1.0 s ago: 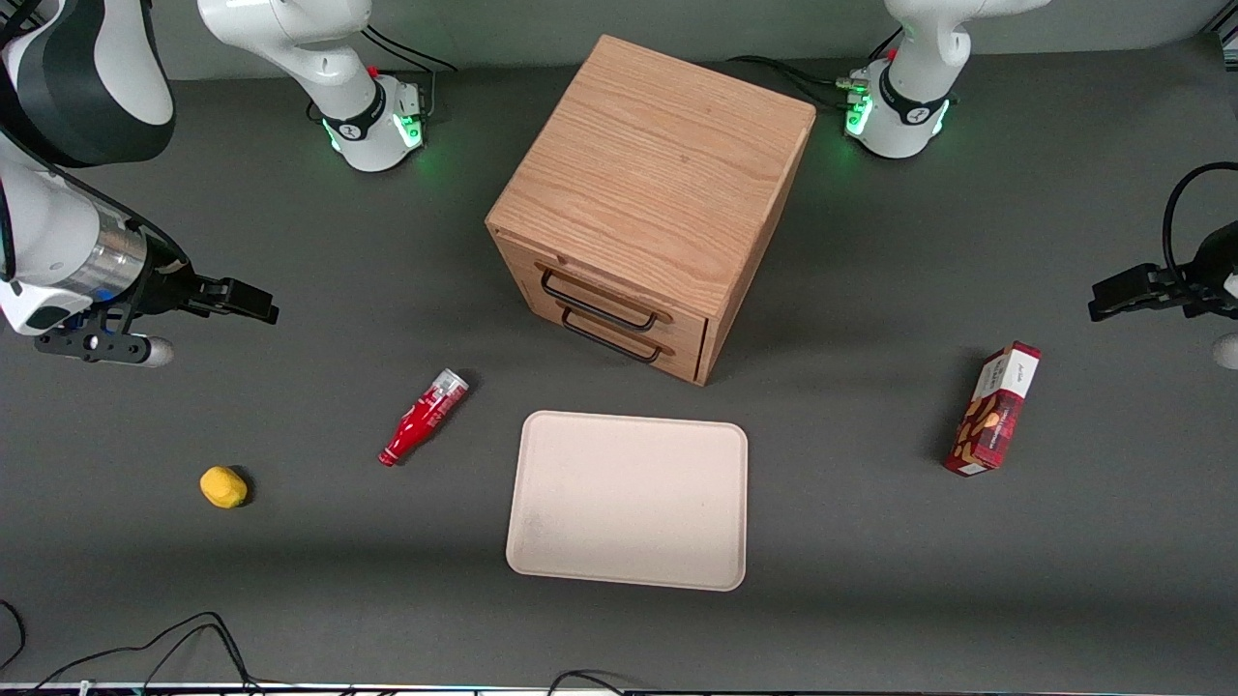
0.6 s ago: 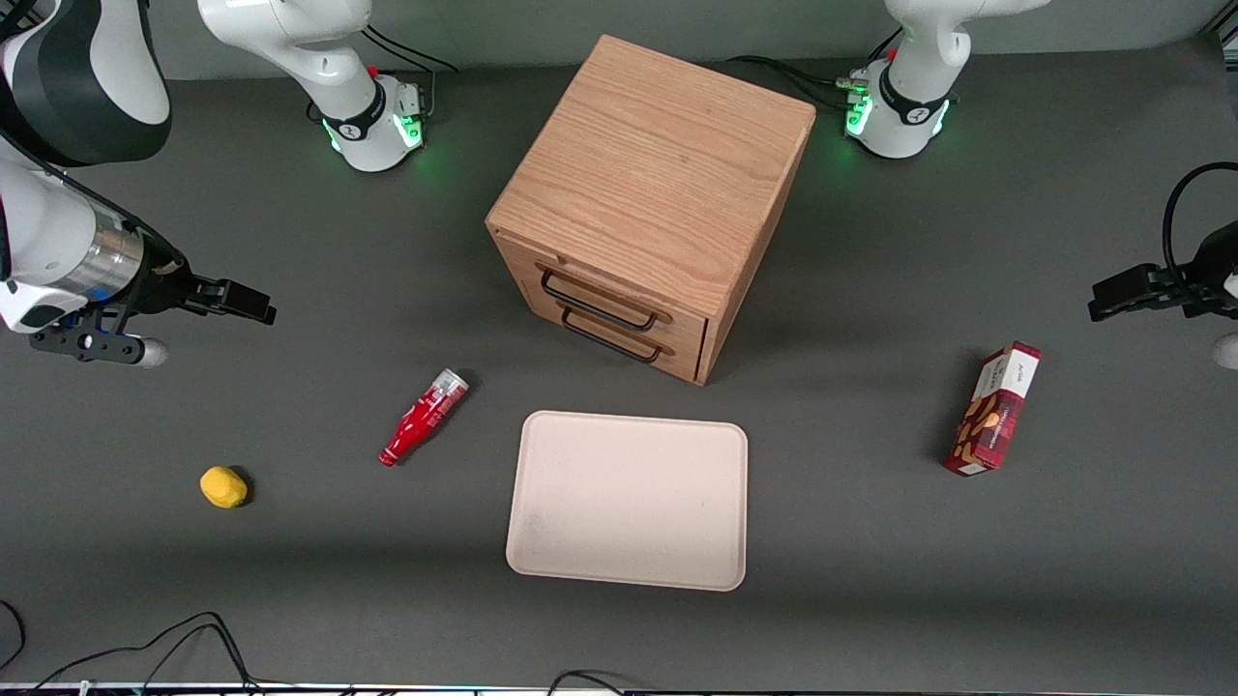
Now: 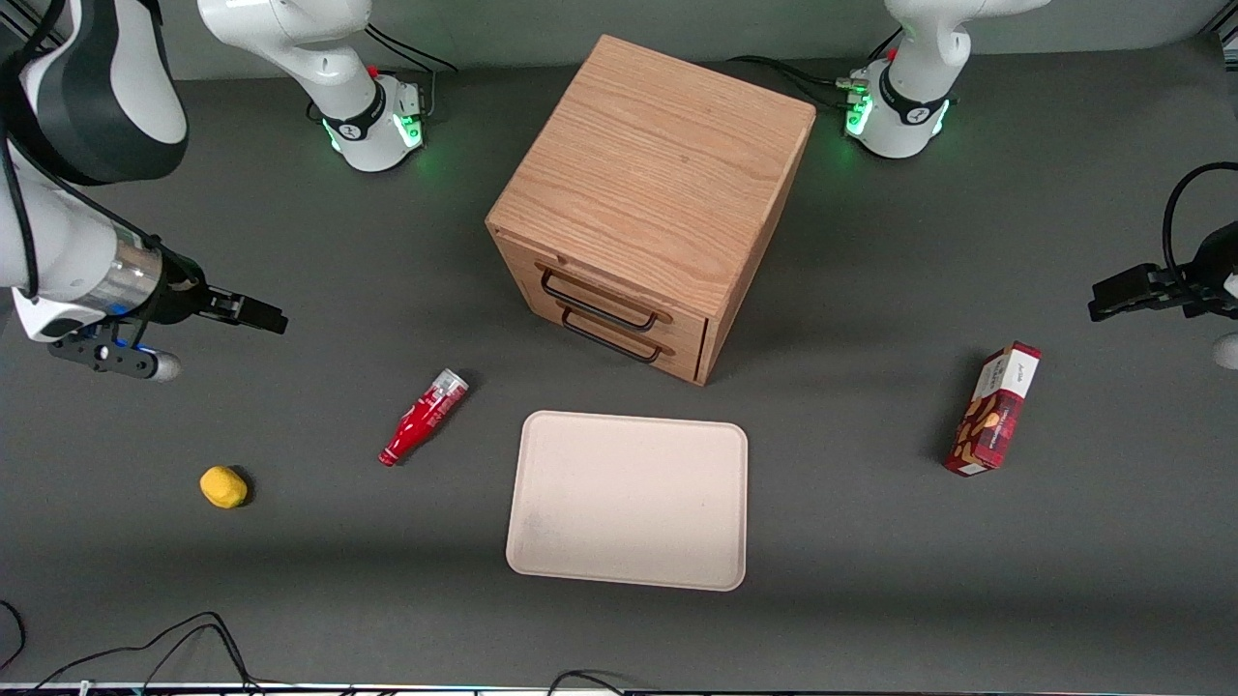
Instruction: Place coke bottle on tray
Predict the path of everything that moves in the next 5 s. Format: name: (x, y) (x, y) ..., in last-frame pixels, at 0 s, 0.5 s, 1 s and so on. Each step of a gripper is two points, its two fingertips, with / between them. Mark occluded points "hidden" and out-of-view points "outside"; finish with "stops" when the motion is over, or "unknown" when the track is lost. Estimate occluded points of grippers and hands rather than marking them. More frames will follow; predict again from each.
red coke bottle: (426, 416) (426, 416) (426, 416) (426, 416) (426, 416) (426, 416) (426, 416) (403, 418) (375, 420) (302, 397) (368, 420)
gripper: (223, 312)/(282, 326) (293, 352)/(341, 381) (354, 390)/(390, 426) (395, 401)/(428, 437) (405, 400)/(439, 433) (407, 400)/(441, 433) (415, 408)/(436, 428) (415, 409)/(435, 428) (364, 410)/(389, 431) (278, 375)/(311, 394) (338, 416)/(374, 431)

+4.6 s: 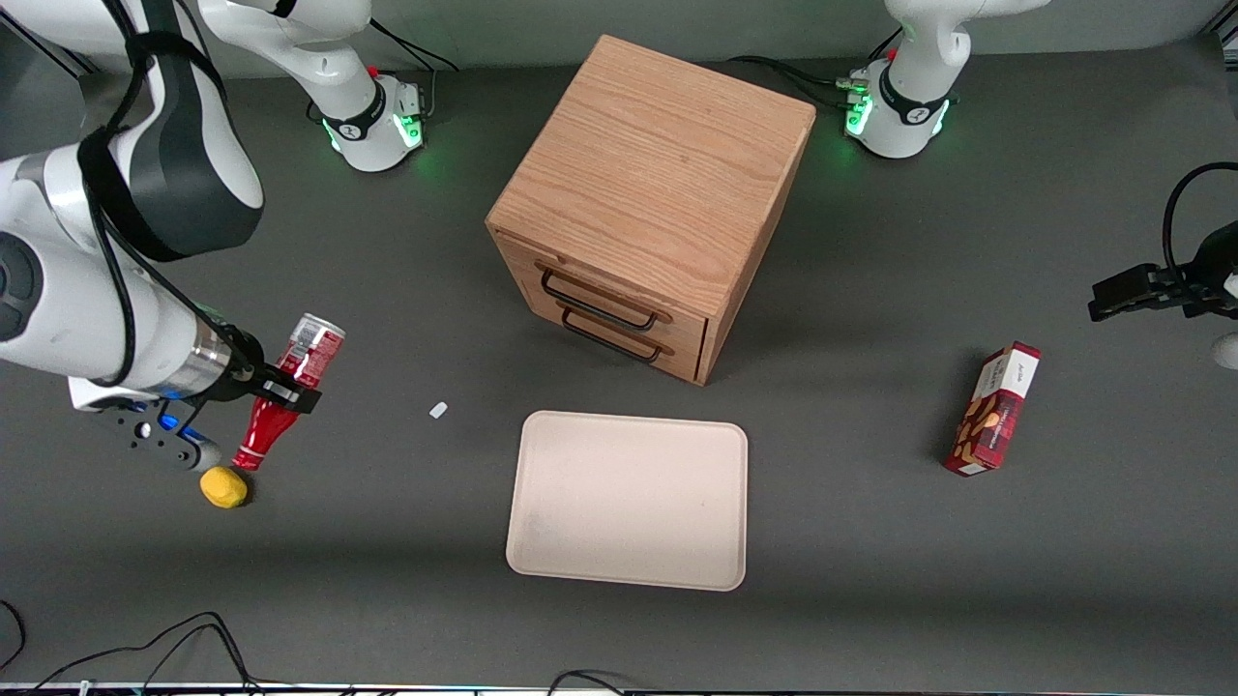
red coke bottle: (288, 392) (386, 426) (484, 459) (530, 483) (540, 493) stops
gripper: (279, 379)/(313, 397) (365, 426)/(400, 439) (472, 458)/(505, 467) (517, 478)/(547, 484) (526, 483)/(556, 487) (528, 492)/(557, 496) (516, 492)/(567, 498) (514, 490)/(565, 496) (474, 467)/(530, 476) (353, 377)/(415, 390) (204, 289)/(276, 288)

